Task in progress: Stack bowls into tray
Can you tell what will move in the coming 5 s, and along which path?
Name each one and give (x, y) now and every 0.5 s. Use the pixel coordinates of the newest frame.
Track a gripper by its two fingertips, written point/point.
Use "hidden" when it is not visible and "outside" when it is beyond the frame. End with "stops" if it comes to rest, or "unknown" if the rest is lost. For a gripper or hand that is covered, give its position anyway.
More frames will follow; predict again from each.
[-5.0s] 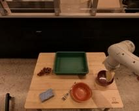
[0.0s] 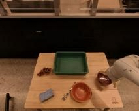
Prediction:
dark purple bowl: (105, 79) (104, 78) (104, 78) (104, 78) (104, 78) (104, 77) (104, 77) (103, 77) stops
robot's right gripper: (113, 85)/(100, 71) (115, 85)/(101, 73) (116, 84)/(103, 73) (117, 85)/(104, 74) (115, 88)/(103, 77) (115, 85)/(103, 76) (115, 85)/(103, 76) (114, 83)/(104, 75) (112, 83)/(102, 75) (114, 81)/(103, 72) (112, 79)/(102, 72)

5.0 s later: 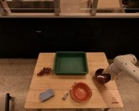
dark purple bowl: (103, 76) (102, 75) (102, 74) (101, 74) (101, 73) (101, 72) (100, 71) (100, 70) (99, 69) (99, 69) (99, 68)
robot's right gripper: (112, 79)/(102, 72) (112, 80)/(100, 72) (112, 77)/(102, 71) (111, 79)/(100, 72) (111, 78)/(99, 70) (110, 77)/(100, 71) (110, 78)/(98, 71) (110, 76)/(100, 70) (109, 77)/(100, 71) (106, 75)/(102, 73) (106, 71)/(105, 71)

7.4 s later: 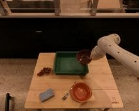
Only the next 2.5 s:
dark purple bowl: (84, 57) (82, 56) (81, 55) (79, 58) (78, 60) (77, 62)
robot's right gripper: (93, 59)/(92, 59) (90, 58)/(89, 58) (89, 57)/(88, 57) (88, 55)/(87, 55) (87, 60)/(86, 60) (85, 64)/(84, 63)

